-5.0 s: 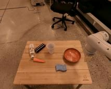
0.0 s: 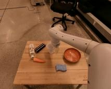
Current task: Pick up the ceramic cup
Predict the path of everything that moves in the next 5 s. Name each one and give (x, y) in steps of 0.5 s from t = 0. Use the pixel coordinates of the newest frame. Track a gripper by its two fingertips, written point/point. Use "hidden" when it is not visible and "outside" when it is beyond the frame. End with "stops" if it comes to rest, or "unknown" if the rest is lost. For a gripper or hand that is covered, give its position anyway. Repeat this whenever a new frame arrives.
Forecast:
robot's right gripper: (57, 55)/(53, 47) (57, 55)/(53, 48) (56, 56)/(52, 49) (56, 56)/(52, 49) (56, 56)/(52, 50) (55, 56)/(51, 50) (55, 57)/(51, 50) (54, 56)/(50, 50) (53, 56)/(50, 50) (53, 56)/(50, 50) (52, 56)/(49, 50)

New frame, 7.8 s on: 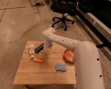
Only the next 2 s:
translucent plastic cup: (48, 48) (47, 48) (46, 49) (46, 49) (45, 48)
robot's right gripper: (49, 54)/(47, 50) (49, 53)/(47, 50) (49, 53)/(47, 50) (48, 52)/(47, 50) (47, 50)/(46, 49)

